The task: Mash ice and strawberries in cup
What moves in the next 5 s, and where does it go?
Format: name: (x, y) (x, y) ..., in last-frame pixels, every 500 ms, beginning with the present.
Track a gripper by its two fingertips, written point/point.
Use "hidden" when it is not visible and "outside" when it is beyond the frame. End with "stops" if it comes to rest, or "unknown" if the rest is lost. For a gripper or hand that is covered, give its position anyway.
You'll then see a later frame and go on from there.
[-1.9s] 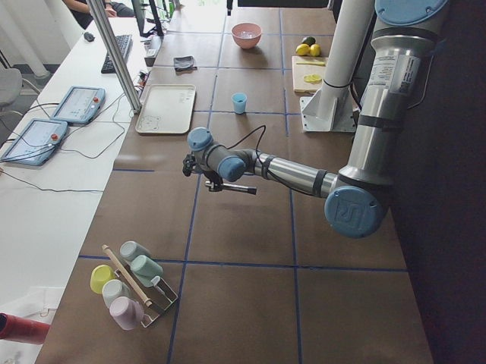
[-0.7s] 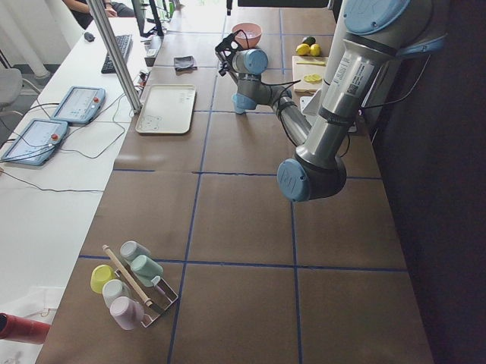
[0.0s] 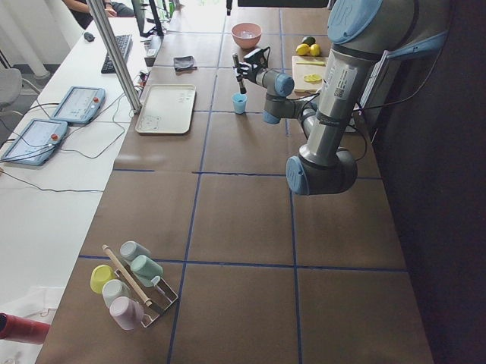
steel muddler with black tip: (239, 74) (239, 78) (239, 81) (239, 84) (239, 85) (241, 83) (235, 75) (227, 90) (217, 120) (207, 150) (218, 187)
robot's left gripper: (234, 68)/(238, 65) (233, 69)/(237, 67) (234, 73)/(238, 71) (234, 78)/(238, 75) (234, 79)/(238, 76) (235, 77)/(239, 74) (232, 71)/(236, 68) (221, 68)/(225, 65) (205, 103)/(209, 100) (196, 148)/(199, 143) (212, 198)/(213, 191)

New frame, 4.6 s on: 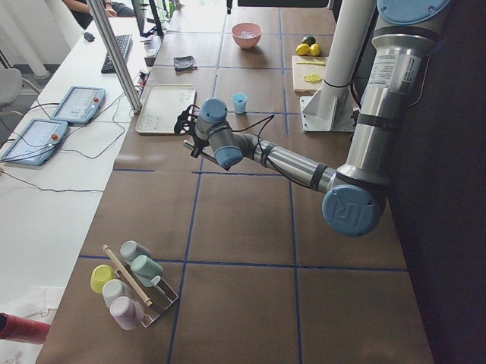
steel muddler with black tip: (206, 155) (220, 193) (234, 229) (233, 233) (232, 237) (232, 239) stops
robot's left gripper: (196, 156)/(199, 150) (215, 206)/(216, 199) (223, 234)/(223, 228) (222, 242)/(223, 235) (221, 242)/(222, 235) (221, 242)/(222, 236) (220, 245)/(221, 238) (219, 248)/(221, 235) (217, 247)/(220, 227) (209, 228)/(214, 207) (202, 245)/(209, 221)

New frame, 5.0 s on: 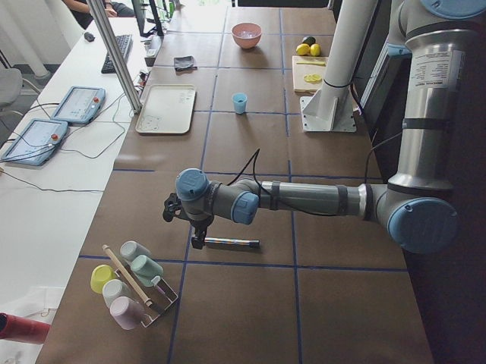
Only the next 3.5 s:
robot's left gripper: (203, 245)/(209, 221) (205, 254)/(212, 228) (224, 254)/(230, 228) (229, 251)/(235, 225) stops
robot's right gripper: (235, 11)/(234, 5) (237, 11)/(236, 5) (238, 11)/(237, 5) (243, 10)/(242, 5) (244, 11)/(243, 5) (245, 12)/(244, 7) stops

